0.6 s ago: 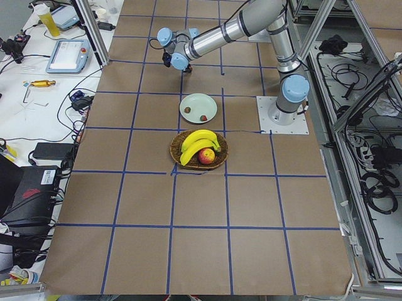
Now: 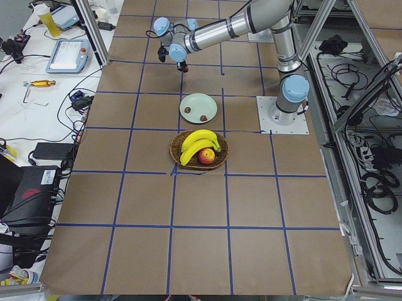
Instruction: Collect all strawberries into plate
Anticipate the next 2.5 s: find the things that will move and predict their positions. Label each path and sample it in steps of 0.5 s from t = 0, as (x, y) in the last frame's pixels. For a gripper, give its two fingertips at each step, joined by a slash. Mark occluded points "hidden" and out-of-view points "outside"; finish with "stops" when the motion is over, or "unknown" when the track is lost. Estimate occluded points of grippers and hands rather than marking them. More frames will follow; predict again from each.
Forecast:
red strawberry: (185, 70) (192, 83) (199, 96) (202, 103) stops
robot's left gripper: (186, 74)/(187, 69) (194, 89)/(195, 85) (199, 102)/(200, 97) (190, 100)/(194, 88) (177, 78)/(178, 67) (183, 53)/(183, 41)

